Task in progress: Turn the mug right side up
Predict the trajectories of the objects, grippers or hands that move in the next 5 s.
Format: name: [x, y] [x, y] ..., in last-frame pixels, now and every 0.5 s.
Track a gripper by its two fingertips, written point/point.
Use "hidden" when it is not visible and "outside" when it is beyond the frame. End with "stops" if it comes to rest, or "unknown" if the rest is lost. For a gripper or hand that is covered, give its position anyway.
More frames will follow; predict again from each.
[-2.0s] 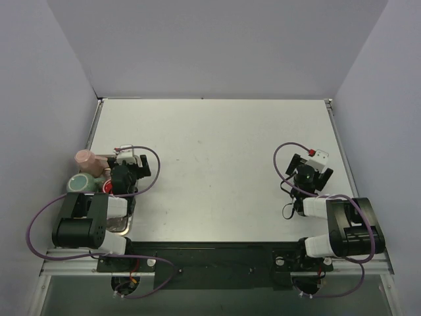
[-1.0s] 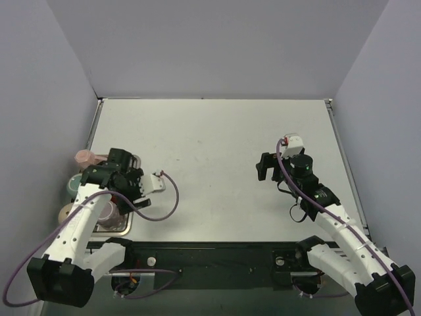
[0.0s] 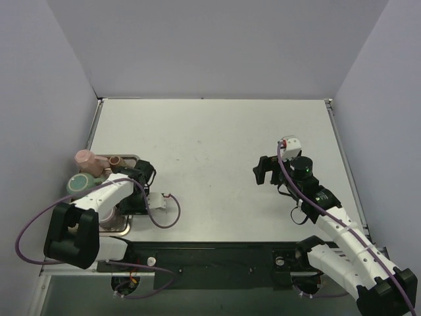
mauve mug: [111, 215] [111, 215] [118, 213] [148, 189] [177, 175] [211, 167] [272, 160] [297, 167] stops
red mug: hidden hidden hidden [120, 190] [120, 190] [120, 190] [120, 190] [120, 190] [119, 191] [132, 173] [171, 155]
robot's left gripper: [123, 205]/[123, 216] [123, 205]/[123, 215] [130, 203]/[130, 207] [160, 170]/[162, 173] [183, 155]/[185, 158] [180, 143]/[190, 158] [146, 158]/[159, 176] [131, 171]/[137, 189] [129, 184]/[129, 185] [142, 161]/[144, 164] [183, 142]/[185, 145]
robot's right gripper: [254, 168]/[275, 164] [253, 169]/[275, 164] [253, 169]/[275, 164] [237, 170]/[256, 164] [187, 175]/[196, 165] [186, 172]/[186, 172] [274, 157]/[274, 157] [285, 164]/[287, 164] [281, 157]/[294, 160] [268, 155]/[288, 155] [195, 167]/[207, 157]

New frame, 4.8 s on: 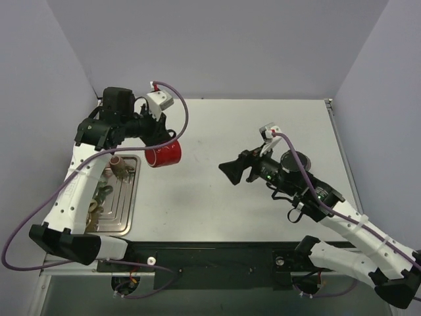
red mug: [163, 153] [186, 160] [240, 154] [267, 160] [271, 162] [271, 162] [271, 162] [271, 162] [271, 162] hidden [271, 162]
small brown mug: [119, 167] [119, 167] [119, 167] [119, 167] [119, 167] [119, 167] [119, 167] [158, 157] [190, 153] [207, 157] [229, 157]
robot's left gripper: [169, 135]/[171, 138] [191, 144]/[192, 146] [154, 131]/[172, 147] [132, 146]/[146, 164] [131, 162]/[134, 178] [130, 161]/[130, 171] [129, 166]/[129, 167] [161, 136]/[161, 137] [203, 140]/[203, 141] [212, 141]/[213, 143] [157, 118]/[176, 130]
robot's right gripper: [219, 164]/[235, 155] [184, 167]/[185, 166] [233, 150]/[233, 150] [257, 165]/[257, 164] [255, 165]/[266, 165] [251, 158]/[265, 157] [254, 157]/[268, 155] [237, 162]/[260, 154] [204, 163]/[216, 154] [194, 160]/[195, 159] [228, 150]/[229, 150]

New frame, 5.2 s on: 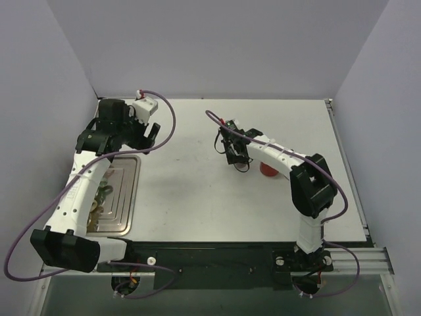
green mug: [84, 186] [84, 186] [84, 186] [84, 186] hidden [122, 171] [164, 155] [191, 160] [216, 165] [224, 160] [224, 160]
robot's left gripper: [134, 131]/[154, 143] [115, 152]/[131, 166] [105, 161]/[120, 176] [94, 173]/[103, 189] [100, 182]/[101, 185] [129, 153]/[132, 157] [176, 136]/[179, 140] [190, 134]/[192, 139] [129, 130]/[150, 144] [95, 177]/[110, 193] [83, 192]/[95, 207]
robot's right gripper: [232, 161]/[233, 161] [237, 165]/[239, 165] [233, 162]/[248, 158] [234, 163]/[251, 158] [235, 166]/[252, 160] [233, 166]/[250, 158] [190, 162]/[205, 154] [176, 161]/[176, 160] [200, 169]/[202, 168] [209, 166]/[211, 166] [205, 163]/[216, 162]

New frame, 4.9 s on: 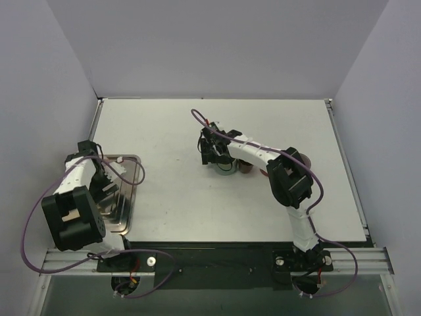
tan round mug: [74, 217] [74, 217] [129, 176] [186, 170] [219, 182] [234, 190] stops
tall pink mug: [89, 163] [89, 163] [89, 163] [89, 163] [89, 163] [89, 163] [89, 163] [89, 163] [113, 159] [171, 160] [208, 162]
robot's left gripper: [83, 190]/[96, 205] [90, 202]/[91, 204] [136, 147]/[139, 149] [179, 145]/[181, 148] [153, 128]/[169, 141] [115, 134]/[130, 148] [99, 143]/[109, 159] [97, 155]/[99, 158] [115, 135]/[116, 136] [185, 128]/[186, 131] [204, 141]/[205, 144]
robot's right gripper: [206, 163]/[216, 162] [205, 151]/[218, 149] [194, 168]/[213, 158] [175, 166]/[181, 161] [206, 178]/[207, 177] [220, 199]/[221, 198] [212, 200]/[224, 196] [215, 192]/[229, 188] [220, 184]/[237, 178] [207, 172]/[222, 162] [203, 168]/[203, 168]

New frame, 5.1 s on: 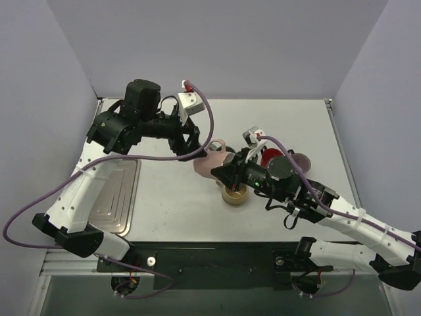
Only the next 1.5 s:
tall pink mug: [213, 163] hidden [280, 196] [280, 196]
robot's left gripper: [199, 133]/[207, 153] [137, 160]/[157, 172] [133, 165]/[154, 173] [120, 157]/[142, 155]
robot's right gripper: [212, 169]/[212, 169] [268, 202]/[268, 202] [256, 195]/[277, 193] [311, 165]/[334, 177]

